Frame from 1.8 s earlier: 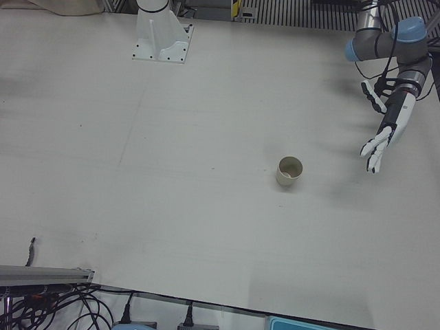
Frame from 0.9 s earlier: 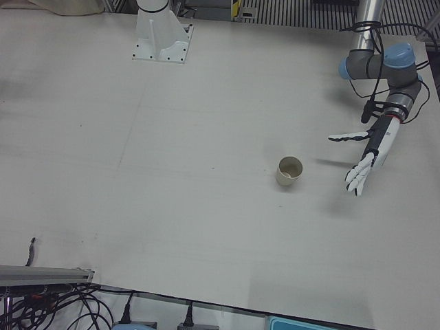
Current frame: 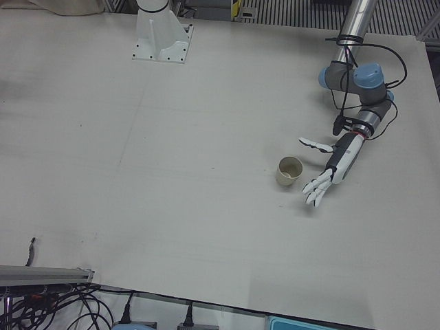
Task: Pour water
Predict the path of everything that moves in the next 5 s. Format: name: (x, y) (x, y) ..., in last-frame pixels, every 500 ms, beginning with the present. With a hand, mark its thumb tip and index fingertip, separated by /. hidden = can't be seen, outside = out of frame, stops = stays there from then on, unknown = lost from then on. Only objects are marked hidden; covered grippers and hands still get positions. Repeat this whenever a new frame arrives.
beige cup: (289, 171) (289, 171) (289, 171) (289, 171) (288, 171) (286, 170) (278, 166) (269, 161) stops
right white robot hand: (299, 139)/(303, 192) (290, 149)/(293, 197) (284, 153)/(287, 192) (280, 154)/(283, 181) (276, 156)/(280, 178) (272, 160)/(278, 177) (264, 156)/(270, 173) (255, 151)/(261, 168) stops

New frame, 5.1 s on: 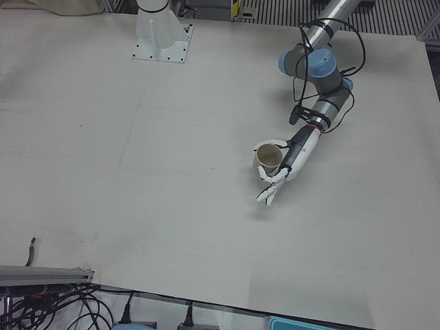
beige cup: (267, 159) (262, 156) (256, 153) (218, 145) (161, 134) (107, 123) (88, 116) (79, 113) (86, 115) (137, 135) (185, 153)
right white robot hand: (254, 149)/(260, 166) (248, 146)/(253, 163) (243, 143)/(247, 160) (207, 135)/(208, 152) (153, 123)/(150, 141) (101, 112)/(93, 130) (84, 103)/(73, 121) (76, 99)/(63, 117) (82, 102)/(71, 119) (130, 123)/(124, 140) (175, 142)/(173, 160)

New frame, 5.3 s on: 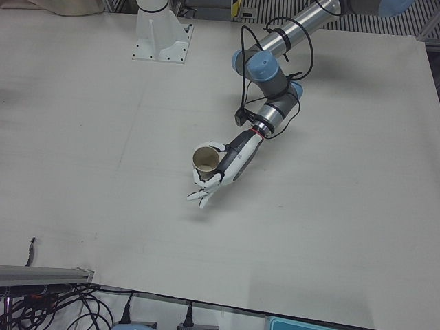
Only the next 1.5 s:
beige cup: (206, 162) (227, 171) (246, 179) (249, 181)
right white robot hand: (195, 150)/(195, 170) (215, 159)/(217, 179) (234, 167)/(237, 187) (237, 165)/(240, 188)

